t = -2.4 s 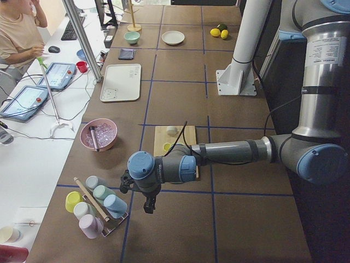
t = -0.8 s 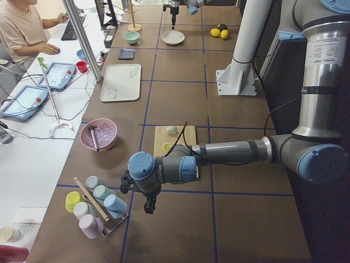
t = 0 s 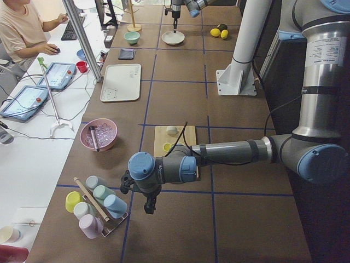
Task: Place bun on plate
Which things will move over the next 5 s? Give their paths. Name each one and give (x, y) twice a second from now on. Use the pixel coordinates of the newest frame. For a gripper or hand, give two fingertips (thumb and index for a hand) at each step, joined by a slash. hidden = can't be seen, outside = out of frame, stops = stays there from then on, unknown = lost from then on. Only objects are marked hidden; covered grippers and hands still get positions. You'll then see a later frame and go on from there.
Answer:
cream round plate: (173, 38) (171, 40) (170, 53) (170, 66) (172, 76) (174, 80) stops
hand on the left: (54, 47)/(59, 49) (54, 47)/(58, 49) (51, 43)/(55, 46) (49, 39)/(52, 41) (50, 33)/(53, 34) (51, 28)/(54, 29) (49, 27)/(53, 28) stops
hand on the right: (65, 19)/(68, 18) (65, 20)/(69, 19) (64, 18)/(68, 16) (63, 15)/(67, 13) (58, 21)/(61, 19) (53, 27)/(56, 26) stops
robot's left gripper: (154, 209)/(158, 188) (154, 208)/(158, 188) (154, 208)/(158, 187) (154, 209)/(159, 188) (155, 211)/(160, 190) (155, 211)/(160, 191) (150, 208)/(156, 188) (146, 205)/(152, 185) (144, 199)/(150, 179) (138, 179)/(143, 161) (150, 150)/(154, 135)
robot's right gripper: (175, 32)/(175, 31) (172, 33)/(172, 33) (166, 42)/(166, 42) (168, 59)/(168, 59) (174, 70)/(174, 70) (175, 70)/(175, 69) (162, 48)/(163, 43) (156, 22)/(154, 17) (164, 6)/(161, 1) (176, 1)/outside (177, 1)/outside

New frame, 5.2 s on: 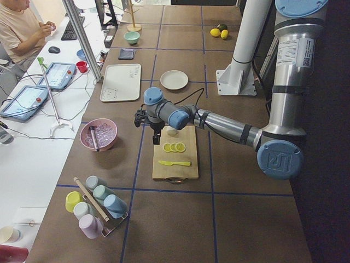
small white bun: (172, 130) (172, 130) (172, 130) (172, 127) (173, 105) (174, 84) (175, 81) (176, 81) (177, 81) hidden hidden
hand on the left: (48, 26)/(52, 27) (45, 41)/(48, 43) (48, 44)/(52, 45) (52, 45)/(56, 46) (53, 46)/(57, 47) stops
hand on the right: (51, 25)/(55, 25) (75, 13)/(80, 11) (77, 12)/(82, 10) (76, 13)/(80, 12) (70, 18)/(74, 16) (64, 23)/(68, 21) (57, 27)/(60, 26) (49, 31)/(53, 30) (42, 35)/(45, 35) outside outside
robot's left gripper: (158, 144)/(161, 130) (169, 137)/(170, 124) (172, 136)/(174, 124) (173, 131)/(173, 127) (169, 109)/(169, 106) (174, 84)/(174, 82) (177, 80)/(176, 78) (178, 82)/(177, 77) (173, 82)/(173, 73) (155, 103)/(159, 92) (139, 149)/(146, 133)

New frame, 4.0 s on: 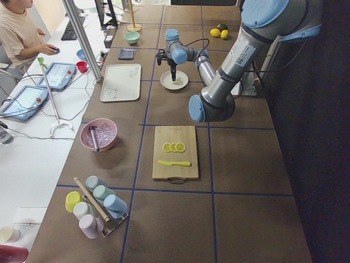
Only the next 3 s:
robot's left gripper: (174, 81)/(174, 72) (157, 100)/(160, 90) (139, 145)/(146, 130) (152, 185)/(156, 166) (160, 194)/(164, 174) stops

